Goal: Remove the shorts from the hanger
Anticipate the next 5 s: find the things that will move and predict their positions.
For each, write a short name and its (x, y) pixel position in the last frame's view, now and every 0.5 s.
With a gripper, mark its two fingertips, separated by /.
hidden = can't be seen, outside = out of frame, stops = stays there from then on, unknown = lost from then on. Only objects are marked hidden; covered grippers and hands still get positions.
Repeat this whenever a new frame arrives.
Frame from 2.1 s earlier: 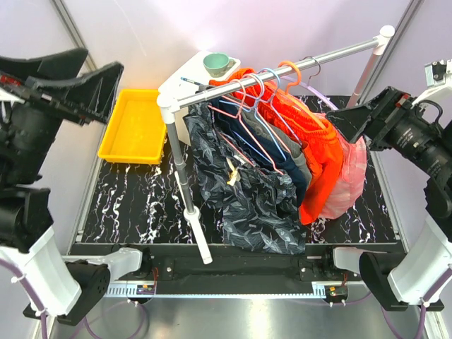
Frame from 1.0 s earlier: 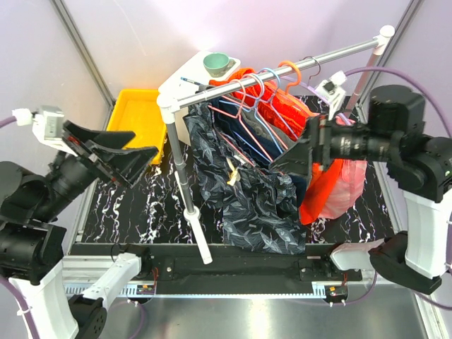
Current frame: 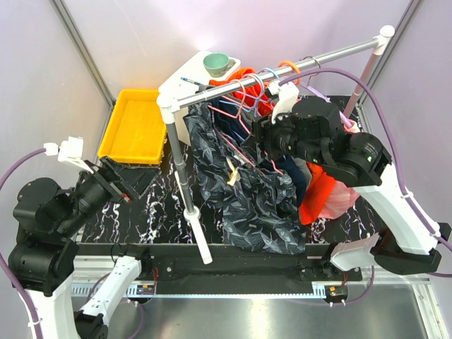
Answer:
dark patterned shorts: (246, 191) (246, 191) (246, 191) (246, 191) (250, 191) (251, 196) (245, 201) (241, 203) stops
pink wire hanger: (242, 132) (242, 132) (241, 132) (242, 131) (248, 132) (246, 147) (228, 155) (215, 151) (212, 149) (210, 151) (215, 155)
robot's left gripper: (141, 169)/(159, 166) (133, 169)/(152, 161) (138, 171)/(154, 159) (143, 171)/(158, 157) (149, 163)/(163, 146) (164, 144)/(173, 130) (168, 144)/(176, 136) (174, 147)/(186, 137) (178, 148)/(189, 140) (177, 145)/(184, 140) (174, 139)/(174, 139)
robot's right gripper: (242, 145)/(259, 137) (238, 130)/(245, 126) (238, 128)/(238, 127) (236, 125)/(236, 125) (238, 125)/(238, 125) (243, 148)/(243, 148) (222, 152)/(222, 152) (210, 149)/(210, 149) (205, 147)/(206, 147) (202, 151)/(203, 151) (212, 160)/(212, 160)

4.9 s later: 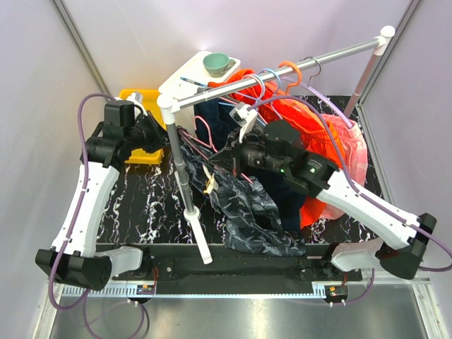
dark patterned shorts: (238, 203) (237, 205) (232, 213) (230, 215) (231, 213) (231, 211) (230, 210) (228, 208) (199, 185) (137, 168) (134, 194)
pink wire hanger: (213, 155) (229, 151) (213, 145) (219, 140) (225, 136) (224, 130) (225, 128) (229, 133) (242, 137) stops
robot's left gripper: (174, 139)/(174, 139) (170, 141)/(170, 141) (182, 150)/(182, 150) (182, 151)/(182, 151) (180, 145)/(180, 145) (174, 144)/(174, 144) (174, 149)/(174, 149) (158, 155)/(158, 155) (124, 133)/(124, 133) (68, 110)/(68, 110) (138, 141)/(138, 141)
robot's right gripper: (210, 159)/(210, 159) (229, 168)/(229, 168) (209, 154)/(209, 153) (214, 146)/(214, 146) (220, 137)/(220, 137) (219, 128)/(219, 128) (218, 124)/(218, 124) (223, 126)/(225, 126) (222, 134)/(245, 127) (253, 141)/(279, 130) (252, 148)/(278, 140)

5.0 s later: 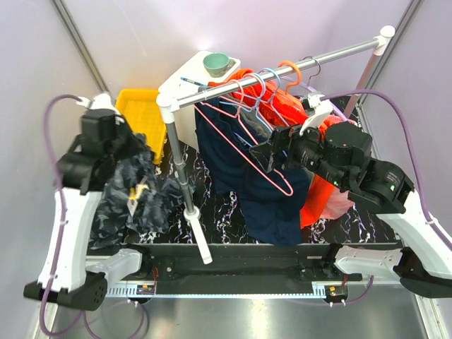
dark patterned shorts: (134, 194) (148, 205) (150, 205) (150, 202) (150, 196) (150, 193) (148, 193) (147, 193) (146, 191) (139, 179) (123, 125)
robot's left gripper: (138, 141)/(138, 141) (147, 187)/(147, 187) (134, 221)/(143, 197) (142, 226)/(151, 204) (146, 209)/(146, 209) (131, 184)/(131, 184) (119, 196)/(125, 173) (114, 205)/(131, 189) (136, 194)/(139, 192) (125, 179)/(125, 179) (100, 116)/(100, 116)
robot's right gripper: (252, 148)/(278, 140) (256, 146)/(282, 139) (265, 146)/(291, 139) (276, 144)/(303, 138) (284, 141)/(313, 135) (282, 141)/(311, 134) (287, 141)/(316, 134) (292, 140)/(322, 131) (292, 139)/(323, 130) (290, 140)/(320, 131) (287, 140)/(317, 131)

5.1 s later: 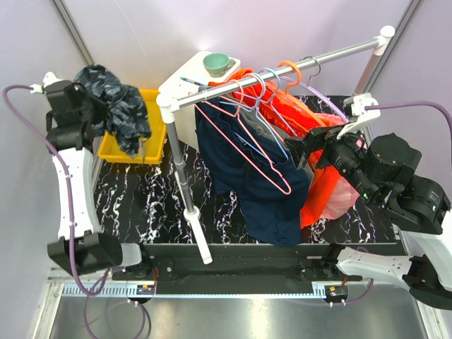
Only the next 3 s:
dark patterned shorts: (119, 109) (134, 105) (138, 109) (140, 115) stops
robot's left gripper: (107, 101)/(107, 101) (125, 92)/(125, 92) (140, 104)/(140, 104) (150, 113)/(151, 110) (136, 123)/(146, 104) (152, 129)/(163, 110) (141, 118)/(157, 101)
robot's right gripper: (285, 138)/(316, 129) (275, 134)/(306, 124) (280, 128)/(313, 120) (284, 127)/(317, 119) (293, 131)/(326, 124) (291, 134)/(323, 128) (294, 125)/(324, 122)

